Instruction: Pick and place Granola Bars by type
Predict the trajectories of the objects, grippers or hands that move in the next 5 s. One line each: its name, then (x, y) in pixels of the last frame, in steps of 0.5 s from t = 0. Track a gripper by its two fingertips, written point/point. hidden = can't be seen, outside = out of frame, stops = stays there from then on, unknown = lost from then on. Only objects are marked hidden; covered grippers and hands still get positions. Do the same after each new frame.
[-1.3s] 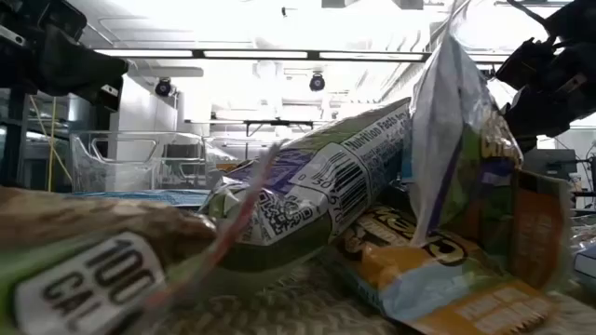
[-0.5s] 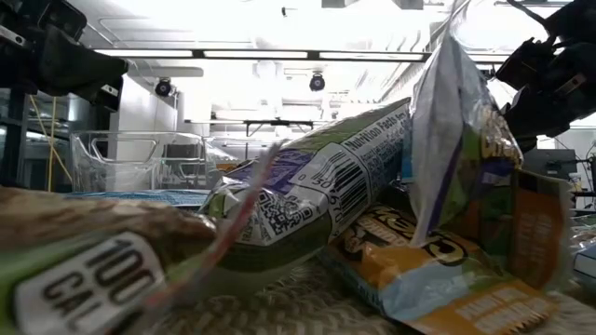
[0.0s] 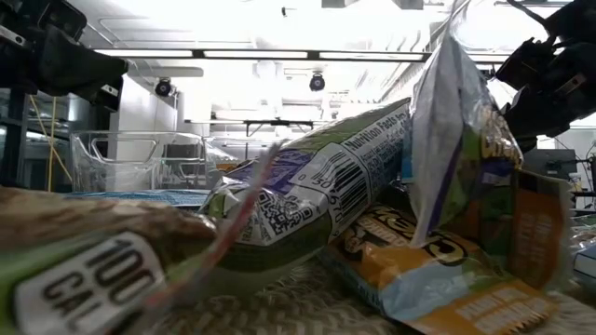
robot's right gripper: (477, 142)/(477, 142) (477, 141)/(477, 141) (477, 141)/(477, 141) (477, 142)/(477, 142) (470, 143)/(470, 143) (469, 143)/(469, 143) (511, 162)/(511, 162) outside outside outside outside

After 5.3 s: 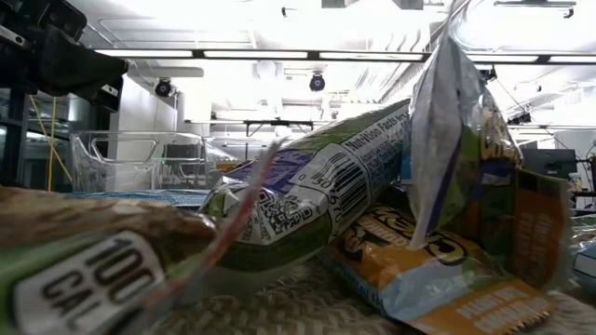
green and purple Chewy granola bar: (460, 141) (460, 141) (460, 141) (460, 141) (460, 141) (460, 141) (460, 141) (457, 135) (449, 107) (474, 107) (477, 107)
robot's right gripper: outside (409, 36)/(409, 36) (488, 63)/(488, 63) outside (481, 74)/(398, 74) (470, 91)/(393, 81) (453, 56)/(372, 49) (430, 116)/(358, 95) (432, 161)/(359, 134) (407, 153)/(361, 134) (387, 145)/(370, 137)

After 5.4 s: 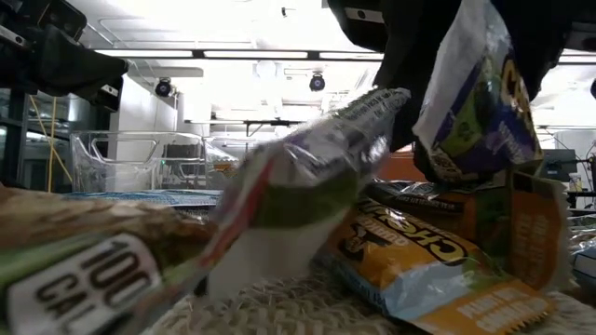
green and purple granola bar with barcode: (313, 177) (264, 20) hidden hidden hidden hidden (375, 59) (375, 94) (382, 121) hidden hidden
robot's right gripper: (381, 137)/(369, 132) (332, 46)/(326, 45) outside outside outside outside (378, 26)/(381, 26) (391, 92)/(394, 91) (400, 120)/(401, 120) (406, 120)/(408, 121) (398, 112)/(401, 113)

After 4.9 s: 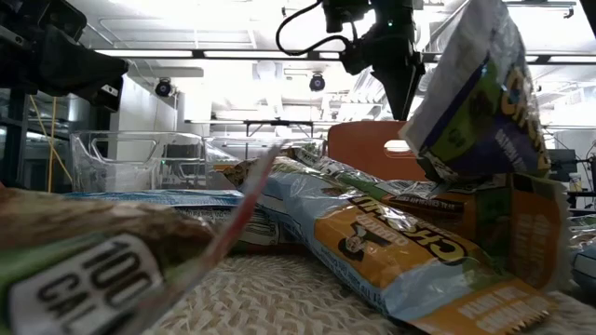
green and purple Chewy granola bar: (481, 105) (481, 105) (481, 105) (481, 105) (481, 105) (481, 105) (481, 105) (462, 119) (461, 117) (494, 100) (526, 83)
robot's right gripper: (404, 120)/(408, 120) (375, 45)/(378, 53) outside outside outside outside/(515, 11) outside/(459, 143) (554, 202)/(428, 187) (528, 200)/(438, 189) (508, 200)/(469, 196) (564, 154)/(537, 158)

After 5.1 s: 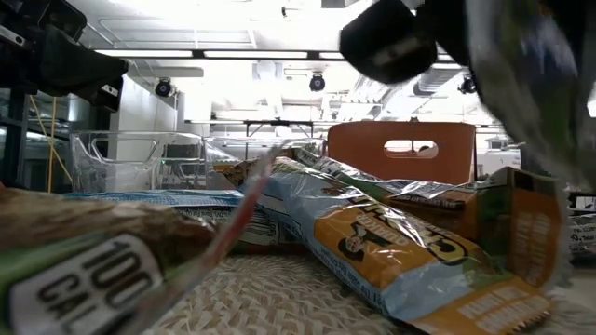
green and purple Chewy granola bar: (533, 79) hidden hidden hidden hidden (376, 125) (376, 129) (384, 147) hidden hidden hidden
brown bin with handle slot: (401, 167) (401, 167) (401, 167) (401, 167) (401, 167) (401, 167) (398, 167) (386, 167) stops
clear plastic bin: (139, 171) (139, 171) (139, 171) (139, 171) (139, 171) (139, 171) (136, 171) (125, 170) stops
clear plastic bin: (264, 173) (264, 173) (264, 173) (264, 173) (264, 173) (264, 173) (261, 173) (248, 173) stops
robot's right gripper: (563, 111)/(537, 118) outside outside outside (365, 98)/(366, 98) (380, 138)/(382, 139) (370, 142)/(372, 144) (369, 143)/(373, 149) (367, 122)/(374, 135) (380, 32)/(381, 48) outside

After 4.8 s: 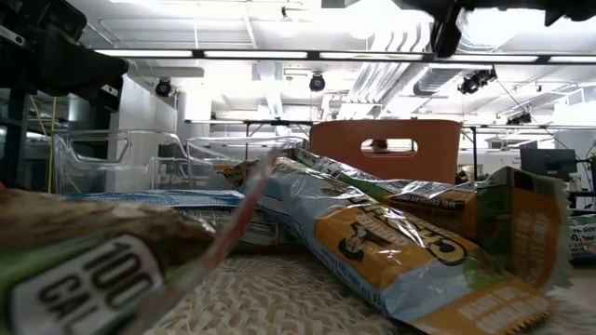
robot's right gripper: outside outside outside outside (544, 10)/(516, 39) (547, 13)/(506, 54) (572, 106)/(517, 146) outside/(542, 218) outside/(529, 238) (586, 268)/(515, 255) (566, 271)/(512, 255)

